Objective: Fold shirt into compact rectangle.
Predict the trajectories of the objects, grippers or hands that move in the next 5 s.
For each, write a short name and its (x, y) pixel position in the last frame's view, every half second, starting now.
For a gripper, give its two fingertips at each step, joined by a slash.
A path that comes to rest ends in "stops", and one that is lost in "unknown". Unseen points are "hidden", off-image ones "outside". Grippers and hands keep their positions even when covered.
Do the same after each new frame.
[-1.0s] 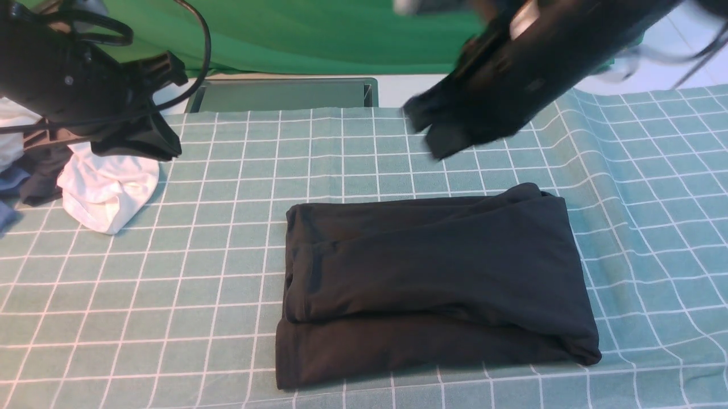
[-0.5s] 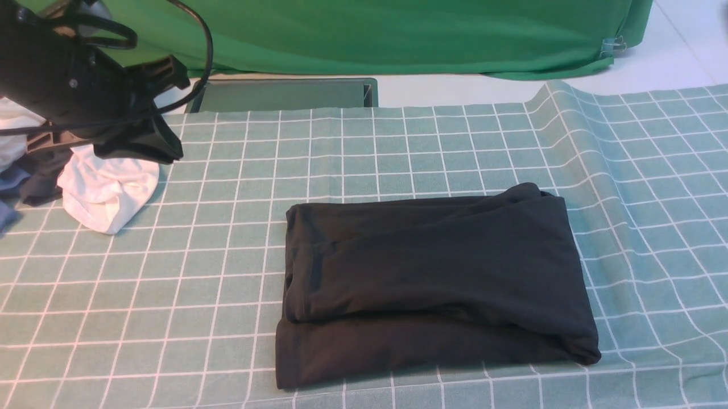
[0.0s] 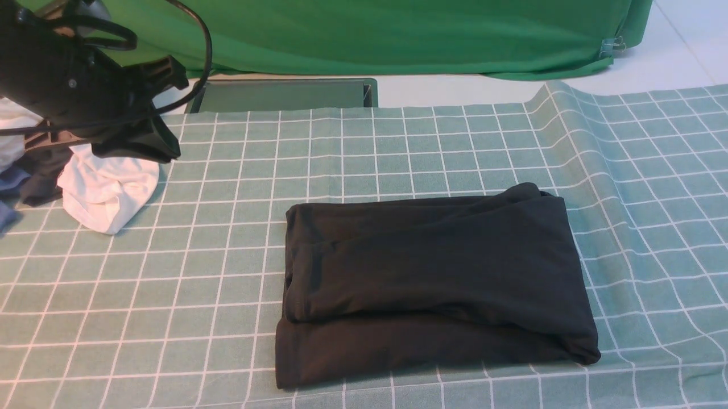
robot's left gripper: (169, 150)/(171, 149) (170, 138)/(171, 137) (159, 140)/(161, 140) (141, 134)/(143, 134) (145, 121)/(147, 121) (146, 121)/(147, 120) (146, 118)/(148, 117) (146, 125)/(147, 125) (101, 176)/(103, 175) (28, 258)/(30, 258) (15, 263)/(16, 262)

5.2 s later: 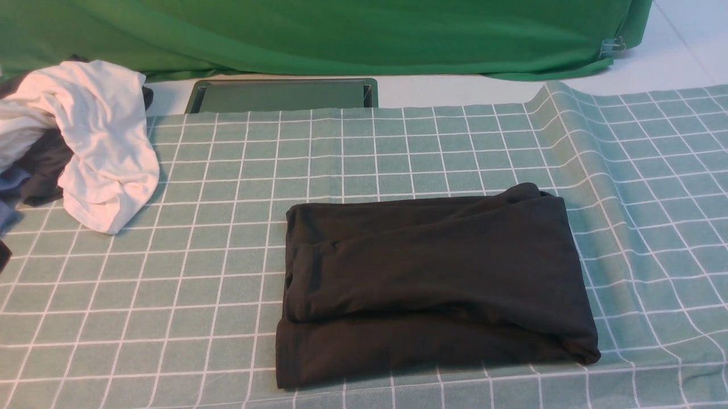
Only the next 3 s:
robot's left gripper: outside (23, 342)/(25, 341) (28, 357)/(30, 356) stops

